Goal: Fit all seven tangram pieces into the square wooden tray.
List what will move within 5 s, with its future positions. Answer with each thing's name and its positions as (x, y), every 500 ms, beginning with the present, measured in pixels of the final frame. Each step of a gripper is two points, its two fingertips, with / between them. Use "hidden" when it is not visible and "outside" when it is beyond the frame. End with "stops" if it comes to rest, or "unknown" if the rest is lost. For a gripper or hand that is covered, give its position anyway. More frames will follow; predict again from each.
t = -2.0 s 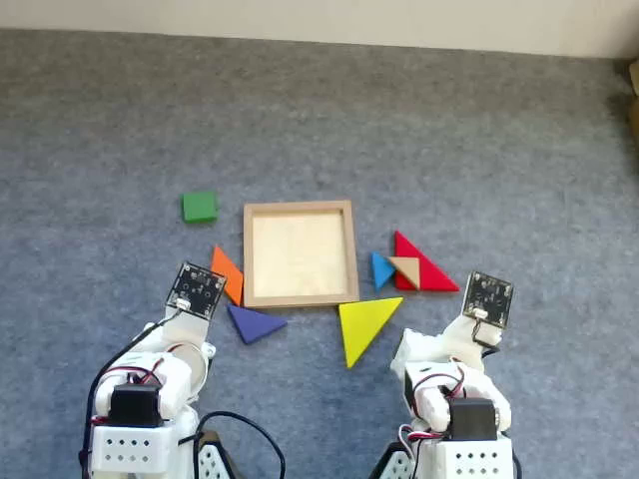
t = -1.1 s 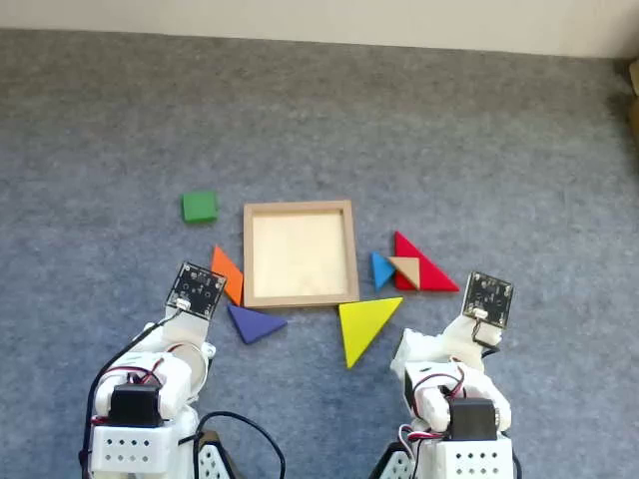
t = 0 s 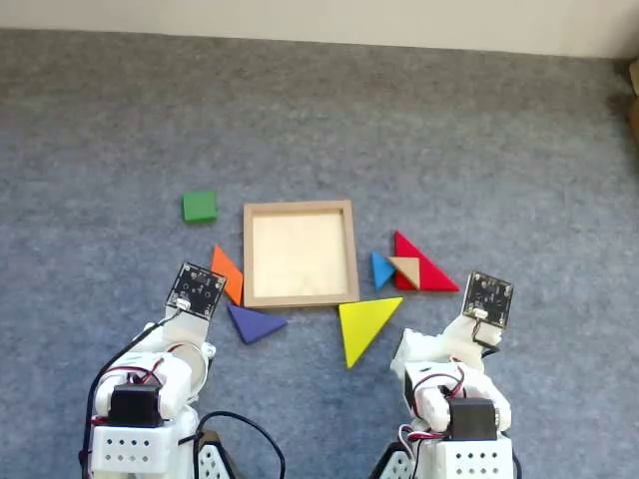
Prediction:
small tan triangle: (407, 268) (407, 268) (407, 268) (407, 268) (407, 268) (404, 268) (387, 267) (379, 268) (370, 268) stops
small light blue triangle: (381, 269) (381, 269) (381, 269) (381, 269) (381, 269) (381, 270) (379, 271) (375, 272) (371, 274) stops
right gripper: (431, 349)/(439, 352) (431, 349)/(439, 352) (430, 347)/(438, 350) (456, 333)/(464, 337) (470, 298)/(479, 301) (437, 267)/(445, 269) (404, 270)/(413, 270) (399, 271)/(412, 269) (394, 273)/(410, 268) (392, 275)/(415, 265) (393, 279)/(428, 260)

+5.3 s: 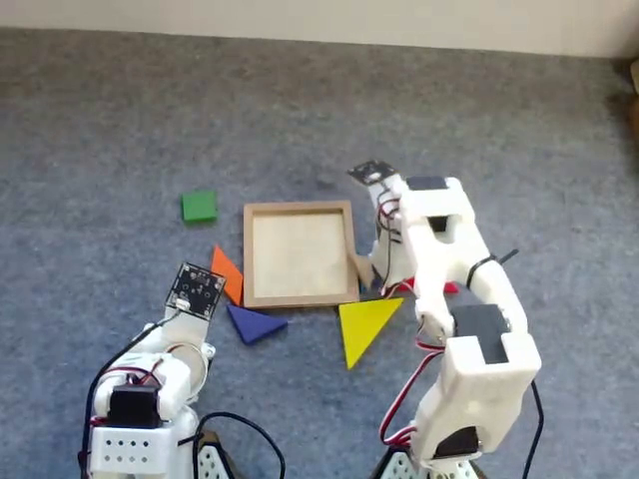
large red triangle: (419, 266) (422, 266) (423, 266) (418, 255) (413, 246) hidden (330, 249) (331, 253) stops
right gripper: (393, 281)/(435, 257) (397, 280)/(434, 259) (399, 279)/(426, 259) (394, 268)/(421, 249) (379, 259)/(407, 242) (324, 257)/(353, 247) (305, 255)/(336, 249) (307, 259)/(340, 252) (305, 255)/(342, 248) (313, 255)/(342, 248) (325, 250)/(341, 245)

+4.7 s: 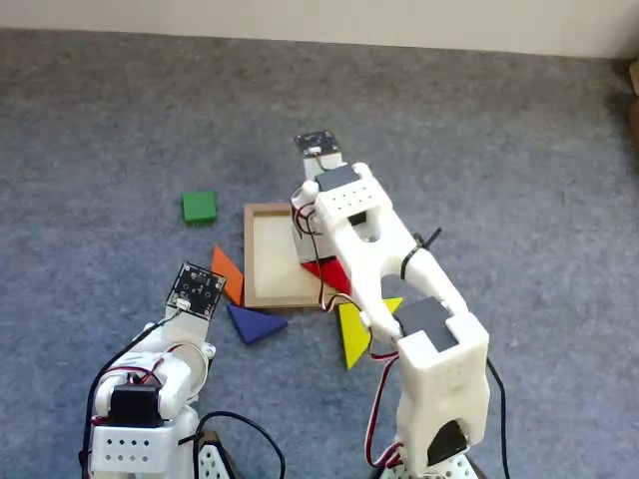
large yellow triangle: (365, 326) (365, 326) (365, 326) (365, 326) (365, 326) hidden (389, 315) stops
right gripper: (319, 257)/(340, 251) (329, 245)/(341, 242) (335, 230)/(345, 227) (363, 271)/(373, 268) (339, 325)/(349, 321) (369, 346)/(379, 343) (407, 327)/(417, 324) (362, 309)/(381, 305) (355, 322)/(400, 315) (358, 317)/(403, 311) (359, 318)/(405, 312)

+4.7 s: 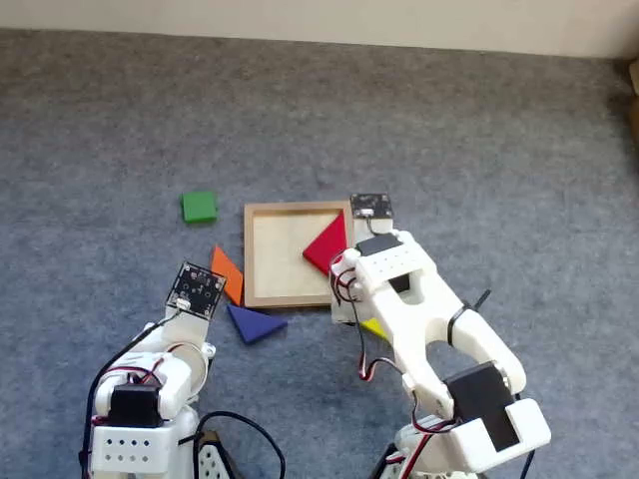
right gripper: (358, 315)/(404, 309) (360, 320)/(405, 314) (360, 323)/(405, 317) (361, 323)/(406, 317) (363, 321)/(407, 317) (364, 318)/(409, 316) (361, 307)/(407, 309) (359, 296)/(407, 301) (363, 303)/(409, 308) (363, 306)/(406, 309) (362, 309)/(404, 311)

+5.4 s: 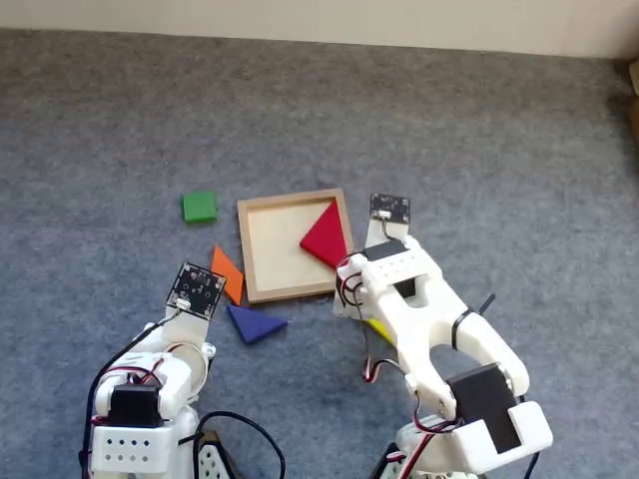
large yellow triangle: (391, 314) (393, 318) (394, 321) (395, 323) hidden (356, 242) hidden hidden hidden (299, 222) (298, 221)
right gripper: (361, 311)/(401, 311) (364, 314)/(402, 314) (366, 316)/(403, 316) (368, 316)/(404, 315) (369, 305)/(404, 296) (343, 253)/(370, 235) (321, 243)/(342, 218) (305, 240)/(322, 213) (297, 236)/(312, 209) (317, 221)/(339, 209) (330, 226)/(342, 222)

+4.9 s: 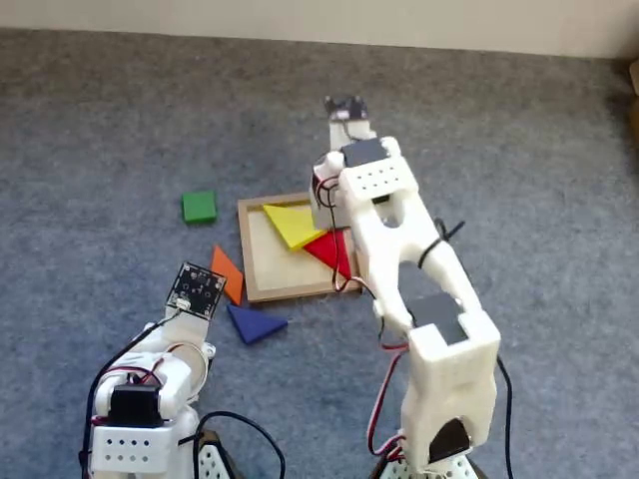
small tan triangle: (366, 267) (366, 267) hidden (366, 267) (366, 267) (366, 267) (366, 267) (366, 267) (365, 265) (352, 268) hidden
right gripper: (332, 228)/(343, 224) (326, 221)/(337, 218) (322, 225)/(332, 222) (345, 229)/(356, 227) (351, 257)/(378, 253) (350, 267)/(382, 260) (350, 269)/(382, 261) (352, 268)/(378, 260) (353, 266)/(375, 257) (341, 268)/(361, 257) (324, 275)/(339, 258)

